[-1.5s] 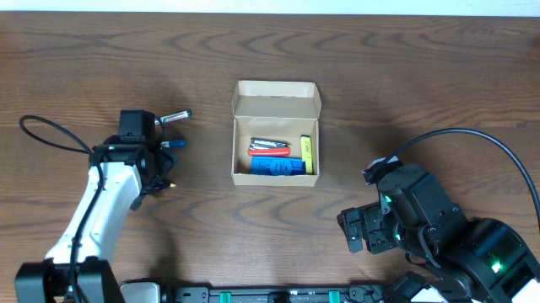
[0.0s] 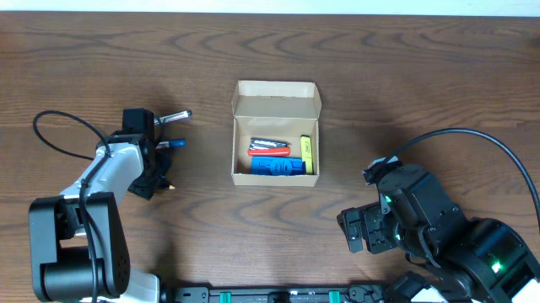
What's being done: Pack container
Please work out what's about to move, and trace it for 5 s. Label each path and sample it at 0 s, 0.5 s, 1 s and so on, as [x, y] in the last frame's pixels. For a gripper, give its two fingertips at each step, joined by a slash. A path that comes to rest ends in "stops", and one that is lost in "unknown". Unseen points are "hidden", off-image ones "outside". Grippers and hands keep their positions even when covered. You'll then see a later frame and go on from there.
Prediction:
black rounded item with yellow tip: [161, 183] [161, 177] [160, 170] hidden hidden hidden hidden [246, 157] stops
robot's left gripper: [146, 190]/[157, 172] [147, 192]/[156, 180] [143, 171]/[153, 160] [219, 138]/[233, 140] [261, 136]/[267, 149] [269, 145]/[271, 158] [268, 145]/[270, 158] [264, 132]/[271, 158] [217, 99]/[246, 123] [129, 118]/[171, 107] [144, 124]/[181, 105]

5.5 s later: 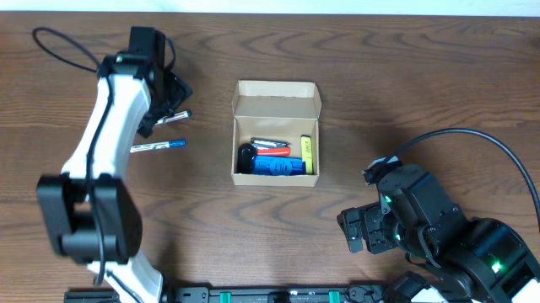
white marker with black cap: [163, 120] [163, 120] [163, 120] [163, 120] [163, 121] [165, 120] [186, 101] [237, 118] [270, 142] [273, 155] [271, 164]
robot's left gripper: [149, 126]/[178, 98] [157, 134]/[178, 104] [157, 135]/[174, 108] [155, 133]/[171, 106] [158, 130]/[167, 115] [162, 123]/[163, 122] [179, 94]/[180, 94] [244, 120]/[245, 121] [274, 141]/[274, 143] [272, 152]/[272, 153] [270, 146]/[271, 159]

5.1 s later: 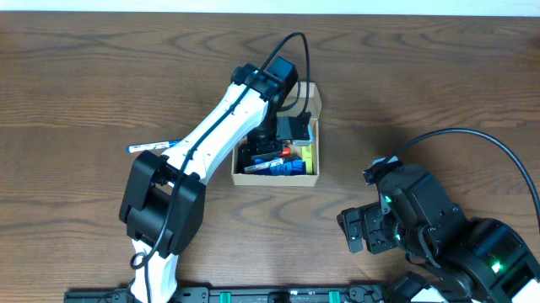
white marker with black cap: [271, 164] [266, 154] [266, 154] [266, 154] [266, 154] [266, 154] [266, 154] [266, 154] [266, 154] [266, 154] hidden
white marker with blue cap: [156, 146] [156, 146] [156, 146] [156, 146] [156, 146] [156, 146] [156, 146] [156, 145] [156, 140] [156, 134] hidden
robot's left gripper: [267, 148]/[268, 160] [251, 110]/[258, 121] [150, 102]/[170, 99] [130, 135]/[162, 107] [139, 155]/[161, 122] [149, 163]/[164, 129] [155, 167]/[169, 135] [156, 159]/[163, 139] [159, 154]/[160, 153] [156, 135]/[157, 134] [226, 112]/[228, 113]

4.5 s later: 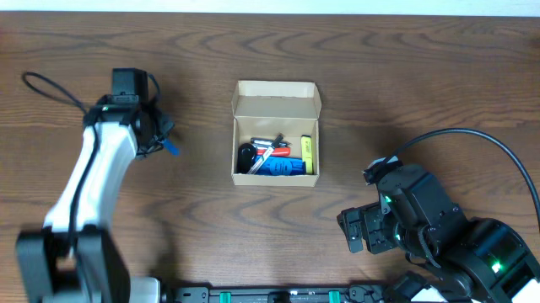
white marker with blue cap: [156, 134] hidden [268, 153] hidden [273, 155] stops
cardboard box with hinged lid: [276, 134] [276, 134] [276, 134] [276, 134] [276, 134] [276, 134] [276, 134] [276, 134] [276, 133] [276, 128] [276, 121]
robot's left gripper: [156, 135]/[157, 134] [226, 112]/[228, 113] [266, 139]/[266, 141] [266, 137]/[266, 154] [263, 132]/[266, 139] [213, 112]/[214, 112] [202, 111]/[202, 110] [215, 97]/[215, 96] [227, 108]/[228, 108] [236, 108]/[237, 108] [238, 92]/[238, 92]
robot's right gripper: [340, 219]/[387, 205] [340, 219]/[387, 205] [340, 219]/[387, 205] [340, 219]/[387, 205] [340, 219]/[387, 205] [340, 219]/[387, 205] [338, 175]/[346, 173] [348, 120]/[348, 120] [324, 118]/[324, 118] [314, 107]/[314, 107] [309, 101]/[309, 101]

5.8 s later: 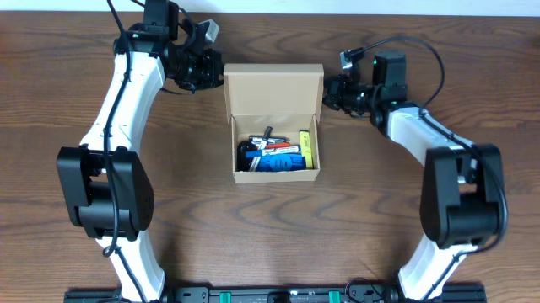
cardboard box with hinged lid: [274, 122] [275, 133] [276, 144] [276, 148] stops
robot's left gripper: [230, 78]/[231, 78] [222, 94]/[223, 94] [234, 123]/[235, 123] [239, 153]/[240, 153] [239, 163]/[240, 163] [235, 166]/[235, 166] [231, 196]/[232, 196] [212, 199]/[245, 226] [210, 199]/[244, 225] [179, 186]/[218, 205] [185, 186]/[222, 205]
robot's right gripper: [307, 88]/[307, 88] [319, 106]/[319, 106] [321, 139]/[321, 139] [318, 155]/[318, 155] [316, 160]/[316, 160] [319, 166]/[319, 166] [358, 203]/[358, 203] [346, 221]/[384, 213] stops

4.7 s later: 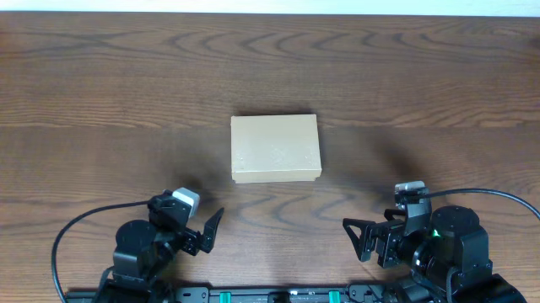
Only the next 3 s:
robot's right gripper: [346, 221]/[384, 213] [346, 221]/[384, 214] [346, 221]/[384, 214] [347, 218]/[388, 205] [332, 227]/[368, 206] stops

